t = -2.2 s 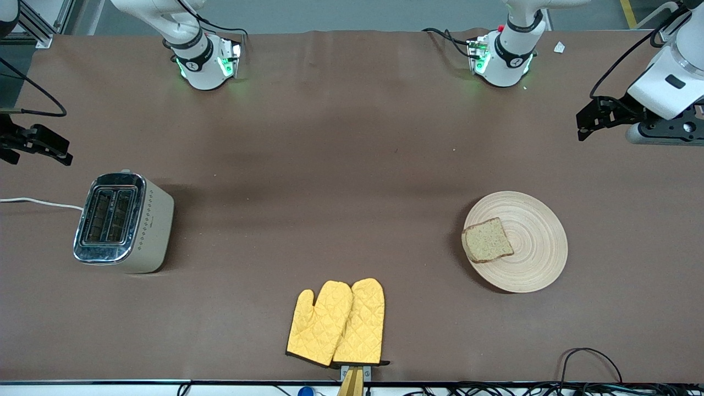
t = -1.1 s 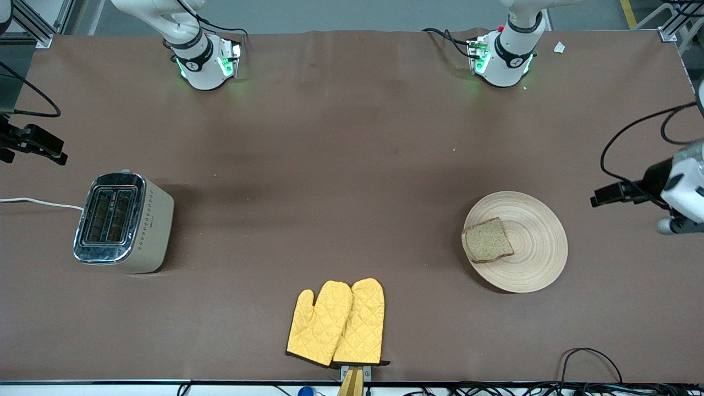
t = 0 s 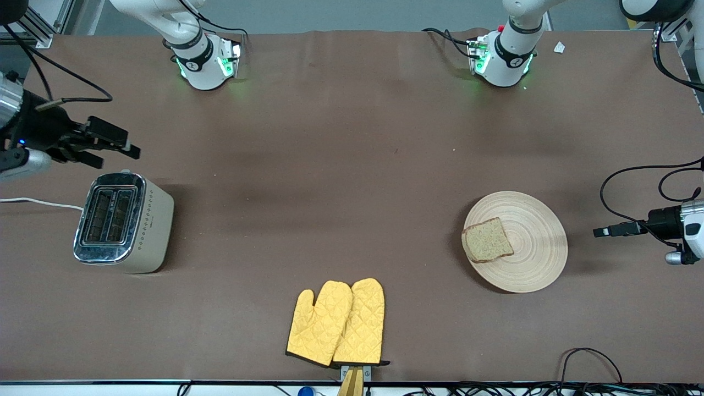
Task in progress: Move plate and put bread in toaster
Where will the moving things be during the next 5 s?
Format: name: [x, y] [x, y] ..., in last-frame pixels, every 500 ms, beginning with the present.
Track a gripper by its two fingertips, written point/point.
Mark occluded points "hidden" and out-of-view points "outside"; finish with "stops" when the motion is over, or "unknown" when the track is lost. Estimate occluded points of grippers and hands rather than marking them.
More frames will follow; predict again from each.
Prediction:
round wooden plate: [515, 242] [515, 242] [515, 242] [514, 242] [512, 242] [509, 242] [475, 233] [420, 223] [341, 216] [310, 211] [307, 209]
slice of bread: [487, 241] [487, 241] [487, 241] [487, 241] [483, 242] [479, 243] [444, 231] [388, 216] [309, 211] [282, 209] [280, 207]
robot's left gripper: [594, 234]/[607, 232] [575, 234]/[583, 236] [569, 237]/[574, 239] [562, 239]/[566, 240] [556, 239]/[558, 240] [551, 237]/[552, 237] [523, 235]/[523, 236] [464, 232]/[465, 233] [386, 221]/[387, 222] [350, 210]/[351, 211] [346, 209]/[349, 210]
robot's right gripper: [107, 164]/[140, 155] [130, 168]/[161, 159] [130, 169]/[161, 160] [128, 169]/[159, 161] [127, 169]/[158, 161] [95, 160]/[123, 154] [87, 182]/[116, 181] [97, 195]/[127, 195] [125, 199]/[147, 199] [174, 210]/[198, 209] [194, 215]/[219, 213]

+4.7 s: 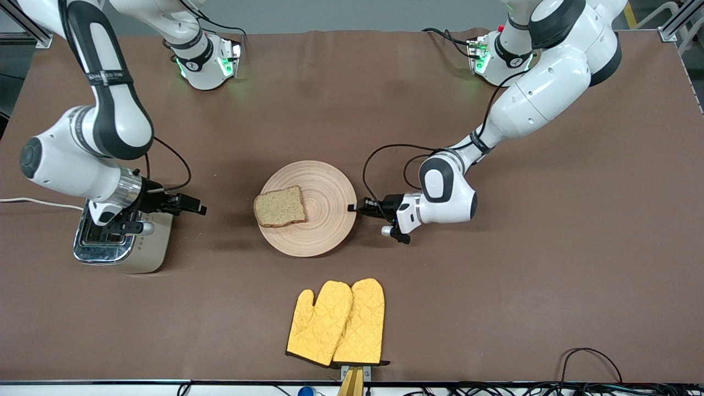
slice of bread: [279, 207] [280, 207] [280, 207] [280, 207] [280, 207] [280, 207] [281, 206] [248, 214] [153, 214] [96, 215] [73, 215]
robot's left gripper: [347, 208]/[349, 209] [350, 216]/[357, 219] [401, 244]/[412, 248] [451, 233]/[469, 237] [477, 210]/[506, 213] [540, 180]/[584, 183] [590, 158]/[640, 154] [603, 137]/[653, 132] [606, 136]/[655, 131] [594, 136]/[643, 133] [589, 136]/[639, 136]
robot's right gripper: [180, 212]/[204, 212] [208, 216]/[234, 212] [229, 217]/[255, 212] [242, 214]/[264, 210] [248, 211]/[263, 208] [254, 209]/[261, 208] [261, 205]/[262, 205] [230, 212]/[232, 211] [124, 211]/[126, 210] [50, 208]/[54, 208] [37, 210]/[41, 210]

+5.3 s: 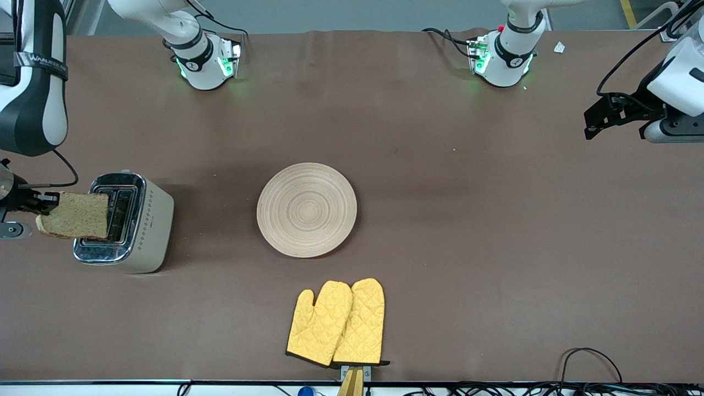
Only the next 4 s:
slice of bread: [73, 216] [84, 217] [95, 221] [103, 216] [109, 219] stops
robot's right gripper: [42, 210]/[45, 210] [54, 211]/[57, 211] [69, 217]/[72, 217] [76, 217]/[103, 219] [63, 219]/[102, 221] [21, 196]/[60, 198] outside/[41, 156] outside/[46, 155] outside/[46, 141]

